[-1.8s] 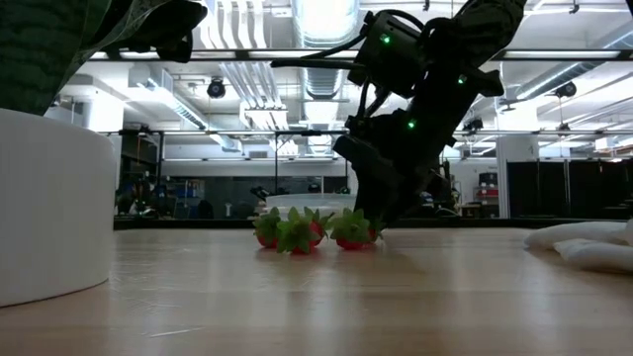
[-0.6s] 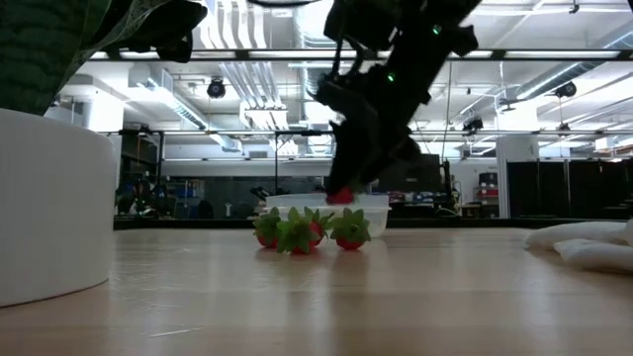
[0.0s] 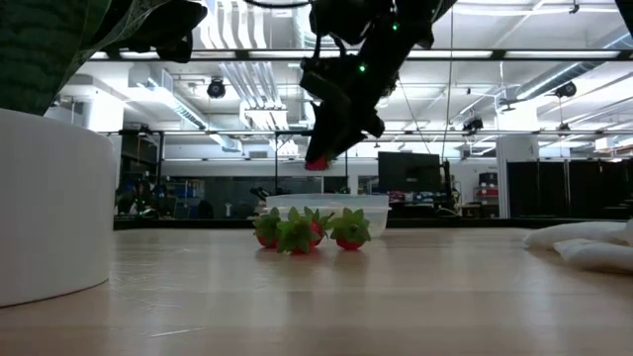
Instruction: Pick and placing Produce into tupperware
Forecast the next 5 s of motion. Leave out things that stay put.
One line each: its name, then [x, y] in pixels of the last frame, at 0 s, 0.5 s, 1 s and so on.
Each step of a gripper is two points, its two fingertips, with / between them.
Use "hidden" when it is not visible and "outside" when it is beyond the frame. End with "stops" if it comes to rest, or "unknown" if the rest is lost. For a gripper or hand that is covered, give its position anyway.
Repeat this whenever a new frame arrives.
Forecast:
red strawberry with green leaves: [319, 161] [341, 187] [355, 204] [358, 214] [358, 217] [359, 219] [359, 219] [359, 219] [359, 219] hidden hidden
robot's right gripper: [311, 160]/[319, 162] [333, 183]/[339, 185] [348, 206]/[354, 206] [349, 213]/[357, 212] [346, 210]/[357, 211] [336, 120]/[348, 131] outside [346, 115]/[364, 115] [339, 172]/[365, 174] [338, 221]/[366, 214] [341, 233]/[365, 225]

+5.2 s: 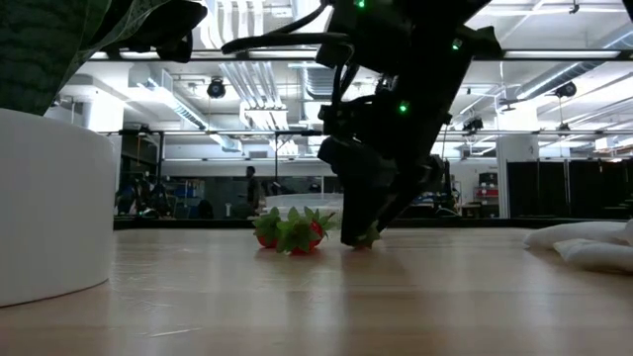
red strawberry with green leaves: [360, 230] [352, 229] [343, 230] [346, 203] [343, 143] [341, 150] [341, 180] [341, 194] [339, 219] stops
robot's left gripper: [206, 15]/[204, 14] [206, 15]/[204, 14] [206, 15]/[204, 14] [206, 15]/[204, 14] [206, 15]/[204, 14] [206, 14]/[204, 12] [206, 14]/[204, 13] [206, 14]/[204, 13] [207, 1]/outside outside outside
robot's right gripper: [348, 239]/[370, 231] [359, 242]/[370, 237] [366, 242]/[366, 242] [376, 225]/[376, 225] [366, 146]/[366, 146] [361, 157]/[361, 157] [363, 189]/[363, 189] [361, 193]/[362, 193] [339, 118]/[342, 122] outside [490, 8]/[484, 13]

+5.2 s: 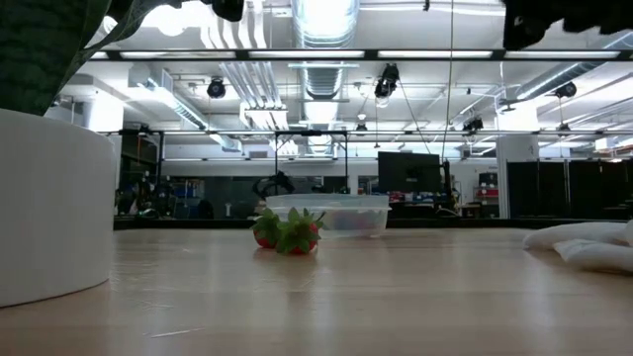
red strawberry with green leaves: [305, 227] [305, 227] [305, 227] [305, 227] [305, 227] [305, 227] [305, 227] [305, 227] [305, 228] [305, 228] [316, 213]
robot's left gripper: outside outside [290, 36]/[289, 35] [286, 79]/[282, 74] [304, 131]/[295, 124] [311, 156]/[303, 150] [312, 160]/[306, 155] [317, 179]/[311, 174] [315, 201]/[309, 198] [321, 202]/[315, 200] [316, 213]/[313, 213]
robot's right gripper: outside [487, 45]/[482, 49] [481, 63]/[478, 66] [480, 60]/[477, 64] [475, 78]/[472, 81] [475, 78]/[472, 81] [475, 81]/[472, 85] stops

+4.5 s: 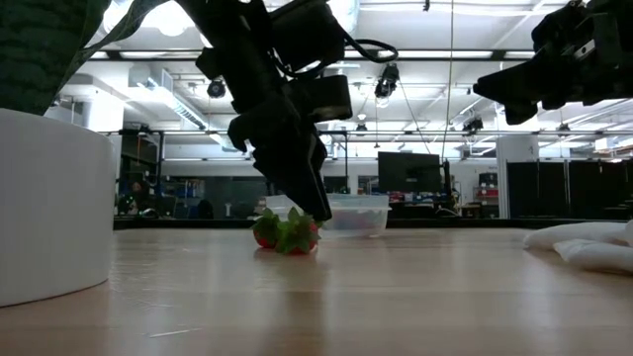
red strawberry with green leaves: [305, 228] [316, 213] [327, 197] [333, 186] [323, 189] [314, 192] [313, 195] [317, 201] [333, 218] stops
robot's left gripper: [321, 202]/[315, 200] [316, 213]/[313, 213] [321, 208]/[321, 208] [355, 153]/[355, 153] [346, 152]/[346, 152] [320, 185]/[320, 185] [319, 191]/[319, 191] [323, 188]/[323, 188] [325, 186]/[325, 185] [317, 136]/[311, 135] [282, 140]/[270, 140]

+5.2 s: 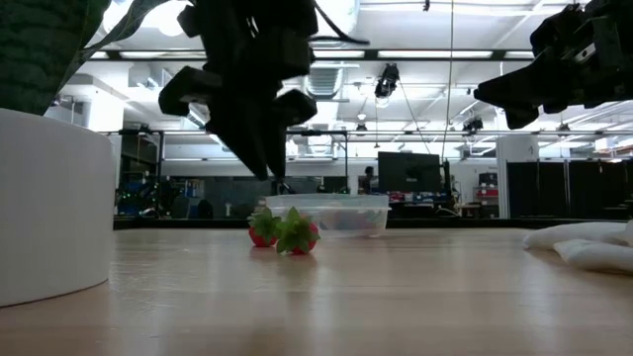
red strawberry with green leaves: [264, 228] [264, 228] [264, 228] [264, 228] [264, 228] [264, 228] [266, 228] [282, 210] [310, 184] [312, 185] [304, 198]
robot's left gripper: [274, 162]/[261, 162] [284, 167]/[262, 167] [292, 186]/[270, 187] [289, 202]/[267, 204] [288, 215]/[266, 218] [288, 215]/[266, 219] [279, 216]/[276, 217] [291, 200]/[291, 200] [319, 169]/[319, 169] [320, 174]/[320, 174] [305, 190]/[305, 190]

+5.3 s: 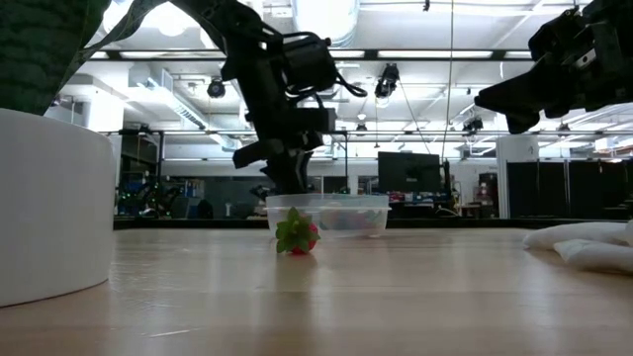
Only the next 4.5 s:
robot's left gripper: [297, 199]/[297, 199] [298, 198]/[298, 198] [308, 187]/[303, 189] [322, 144]/[311, 147] [315, 132]/[297, 136] [305, 168]/[285, 173] [300, 179]/[278, 183] [298, 214]/[276, 219] [309, 209]/[290, 215] [305, 210]/[303, 211]

